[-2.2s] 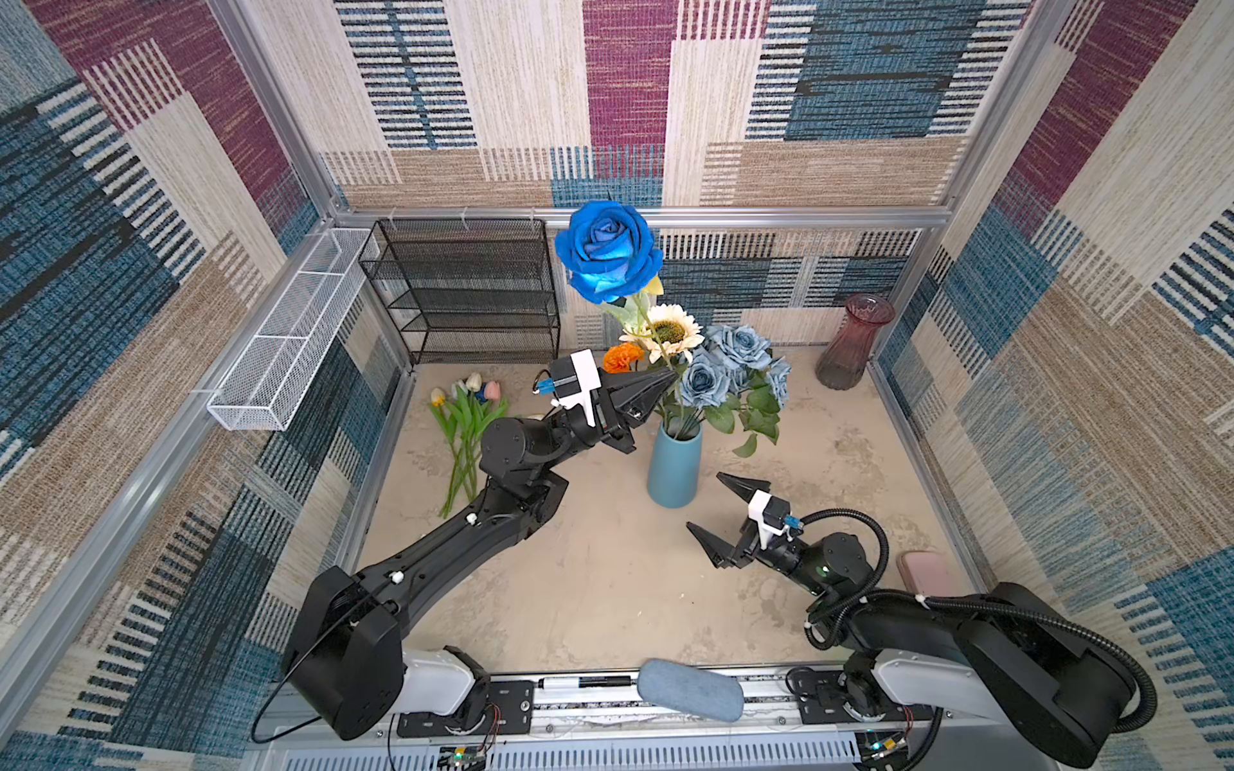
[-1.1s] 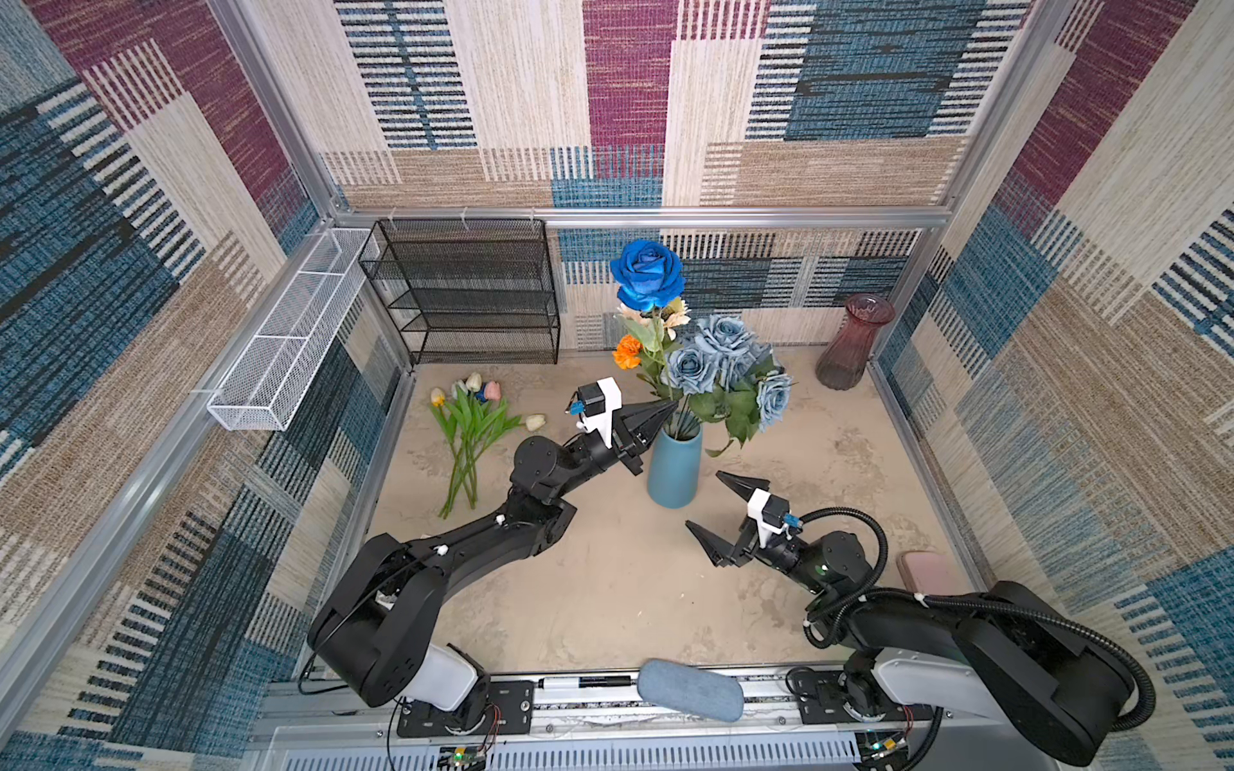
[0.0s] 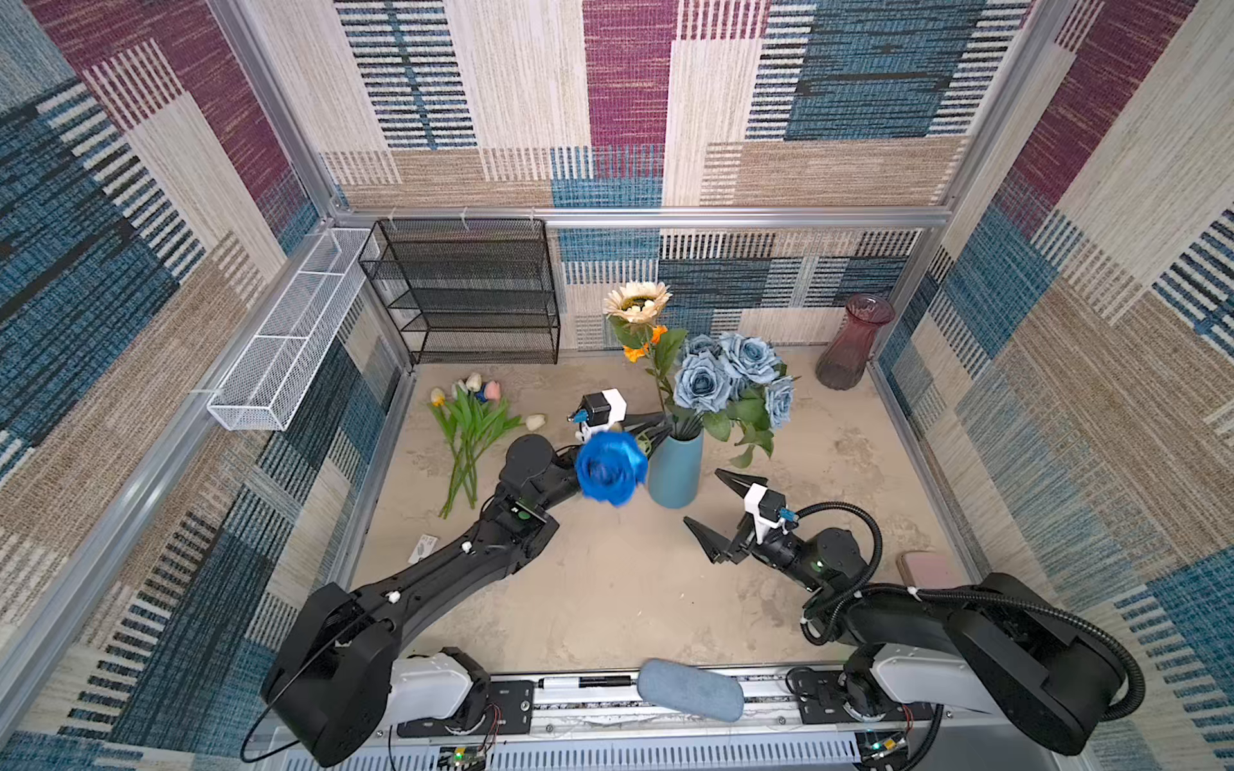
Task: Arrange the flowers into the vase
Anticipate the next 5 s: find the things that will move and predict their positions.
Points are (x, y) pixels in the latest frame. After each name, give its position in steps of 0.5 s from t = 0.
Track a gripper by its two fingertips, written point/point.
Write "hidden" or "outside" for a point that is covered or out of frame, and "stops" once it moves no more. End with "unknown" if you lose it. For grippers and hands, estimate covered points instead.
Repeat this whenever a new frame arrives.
bright blue rose: (615, 465) (623, 394) (656, 370) (666, 376) (667, 398) (668, 431) (671, 450) (674, 438) (639, 424) (590, 411) (598, 396)
teal vase with bouquet: (675, 465) (675, 465) (675, 465) (675, 465) (675, 465) (675, 465) (673, 465) (669, 464) (667, 462) (666, 457) (661, 442)
robot's left gripper: (663, 415)/(671, 427) (669, 406)/(671, 408) (676, 412)/(678, 414) (681, 415)/(682, 417) (672, 415)/(683, 428) (637, 430)/(664, 462) (602, 453)/(635, 485) (591, 450)/(626, 482) (582, 447)/(620, 478) stops
robot's right gripper: (686, 518)/(716, 472) (685, 518)/(715, 473) (684, 518)/(714, 473) (684, 518)/(714, 473) (684, 514)/(715, 469) (675, 488)/(711, 451) (662, 459)/(701, 432) (651, 441)/(682, 418) (642, 437)/(673, 413) (643, 441)/(673, 415) (640, 411)/(669, 386)

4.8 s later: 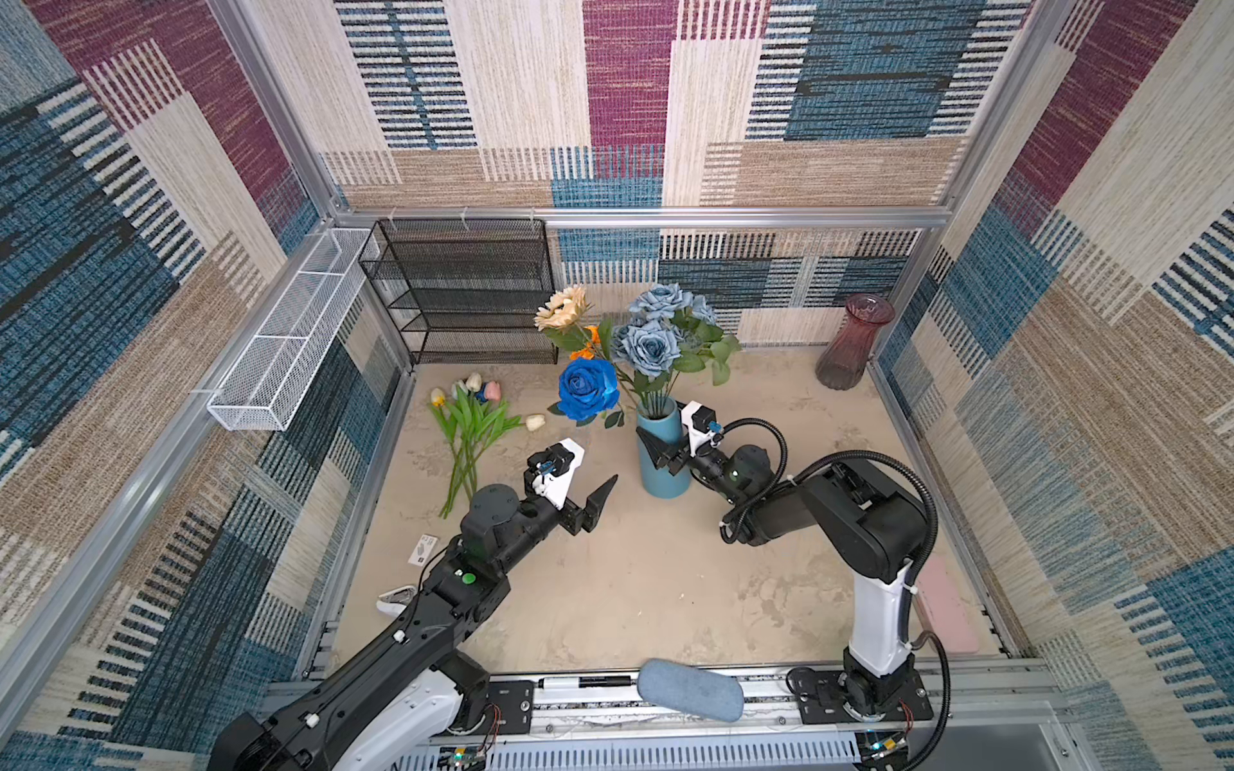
bright blue rose: (594, 397) (604, 393) (640, 347) (630, 316) (619, 310) (607, 301) (607, 281) stops
teal vase with bouquet: (663, 451) (657, 428) (640, 368) (629, 353) stops
robot's left gripper: (577, 447)/(615, 476) (572, 444)/(611, 473) (568, 445)/(607, 473) (565, 448)/(604, 474) (565, 446)/(604, 472) (565, 444)/(605, 470) (562, 442)/(603, 468) (567, 442)/(609, 471) (593, 435)/(629, 470) (591, 431)/(628, 466) (592, 425)/(630, 459)
robot's right gripper: (640, 426)/(669, 400) (637, 403)/(665, 378) (631, 345)/(659, 322) (615, 327)/(641, 307) (617, 327)/(643, 308) (615, 323)/(647, 299) (621, 332)/(655, 309) (664, 387)/(702, 364) (830, 345)/(875, 347) (841, 343)/(886, 343) (836, 321)/(880, 316)

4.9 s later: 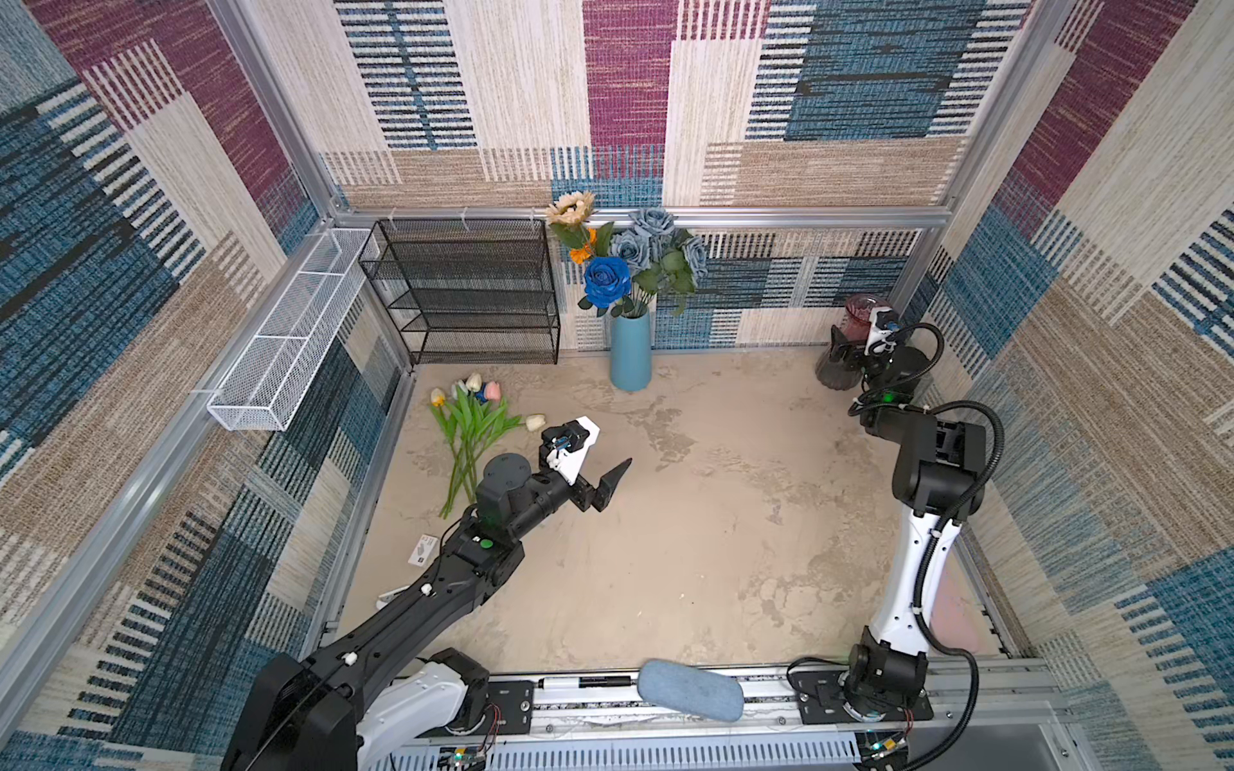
red glass vase: (852, 341) (854, 337) (804, 376) (717, 434) (675, 469) (653, 491) (662, 496) (666, 496) (645, 474) (633, 467) (632, 471)
robot's left gripper: (591, 425)/(629, 460) (590, 424)/(628, 457) (586, 423)/(626, 454) (578, 422)/(619, 450) (563, 425)/(606, 448) (546, 434)/(591, 452) (540, 432)/(585, 449) stops
robot's right gripper: (837, 325)/(881, 320) (843, 314)/(871, 309) (801, 347)/(828, 338) (698, 422)/(718, 397) (641, 485)/(652, 456) (628, 490)/(637, 457) (636, 496)/(654, 447) (646, 497)/(663, 454) (624, 469)/(634, 437) (610, 468)/(624, 422) (619, 474)/(635, 428)

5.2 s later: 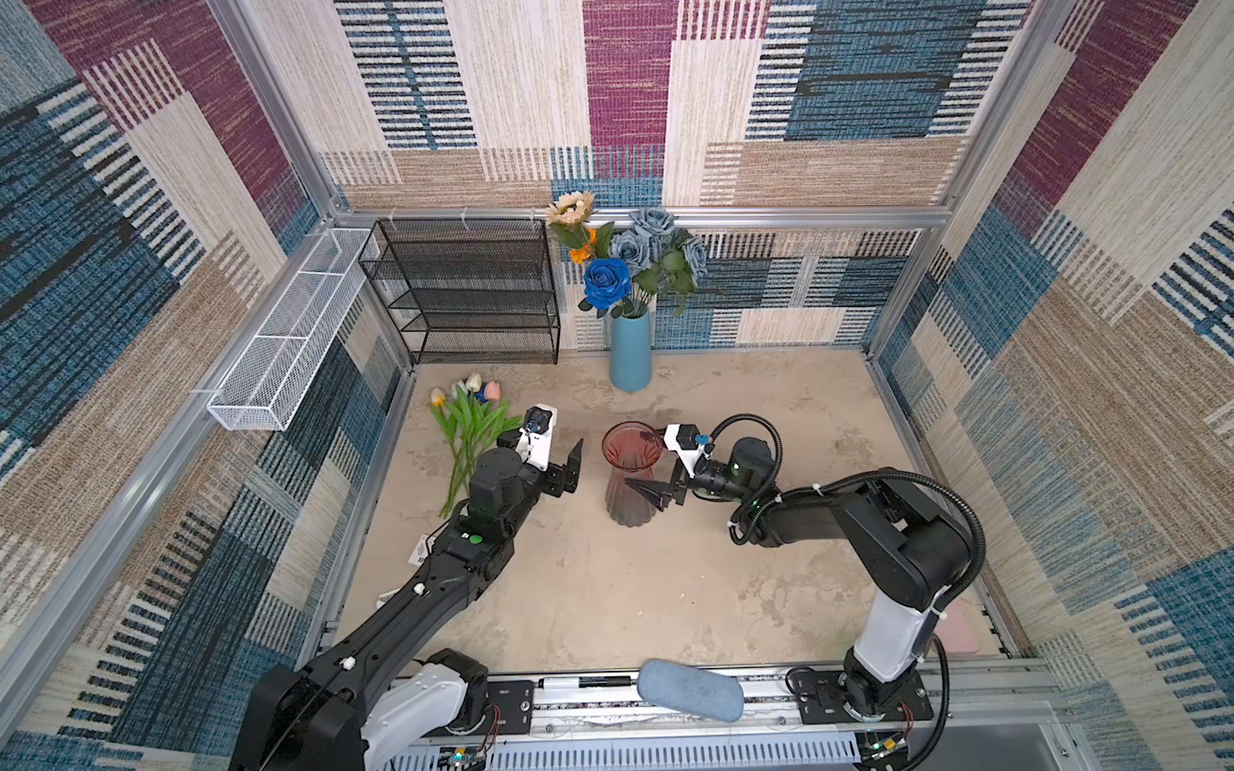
white tulip: (472, 428) (472, 428) (472, 428) (473, 428) (476, 426) (494, 408) (551, 366) (593, 359) (623, 360) (640, 375) (645, 405)
robot's left gripper: (533, 425)/(580, 441) (496, 419)/(533, 423) (471, 447)/(487, 447) (459, 457)/(470, 457) (470, 459)/(472, 459) (495, 450)/(497, 450) (557, 425)/(559, 426) (603, 410)/(605, 411) (640, 401)/(642, 403) (643, 418)/(644, 419) (636, 434)/(643, 441)
robot's right gripper: (627, 479)/(643, 434) (680, 514)/(703, 462) (696, 547)/(720, 493) stops

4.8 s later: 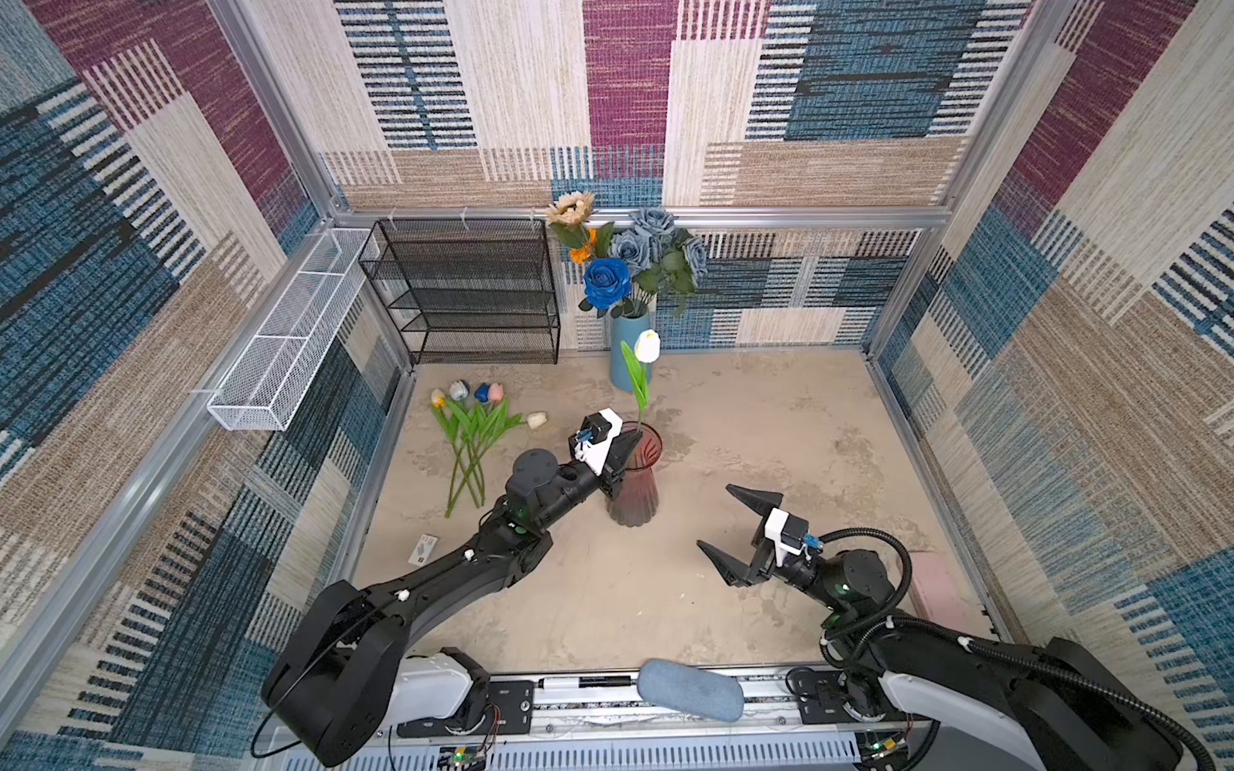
white tulip: (642, 391) (649, 422) (652, 436) stops
pink tulip: (480, 432) (480, 432) (480, 432) (480, 432) (480, 432) (480, 432) (479, 433) (493, 423) (521, 404) (540, 412) (543, 454)
pale blue tulip: (465, 430) (465, 430) (465, 430) (465, 430) (465, 430) (465, 430) (467, 430) (482, 419) (508, 398) (522, 409) (517, 459)
robot's left gripper: (639, 432)/(641, 434) (629, 435)/(640, 445) (516, 396)/(543, 403) (475, 451)/(492, 447) (469, 457)/(478, 455) (472, 457)/(478, 456) (473, 457)/(479, 456) (476, 451)/(478, 451) (505, 455)/(507, 454) (527, 430)/(528, 430) (519, 455)/(521, 454)

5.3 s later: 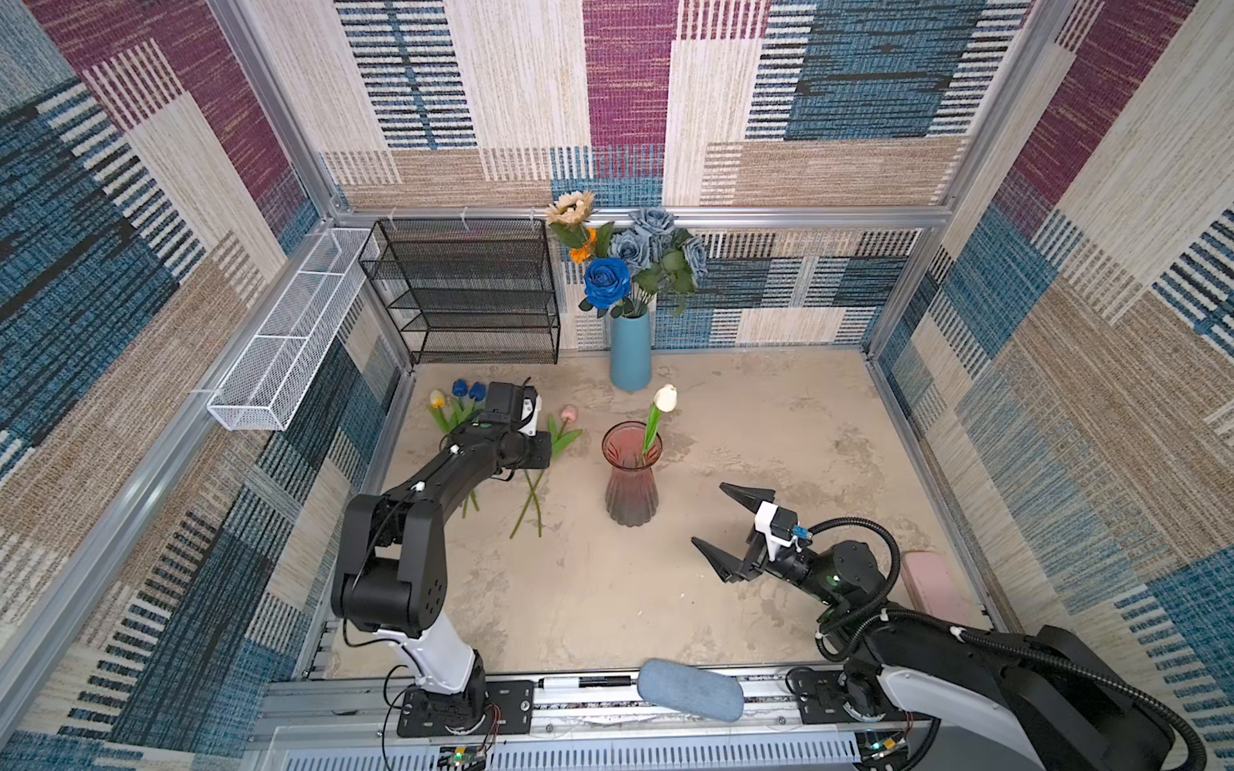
pink tulip: (550, 457) (550, 457) (548, 450) (557, 415) (584, 372) (632, 362) (638, 363) (642, 397) (635, 429) stops
robot's left gripper: (535, 453)/(551, 454) (536, 471)/(552, 474) (543, 473)/(544, 473) (543, 442)/(545, 442) (587, 413)/(589, 415) (633, 391)/(635, 393) (637, 391)/(639, 392) (635, 421)/(647, 432) (597, 420)/(616, 434) (507, 434)/(531, 433) (516, 471)/(533, 469)

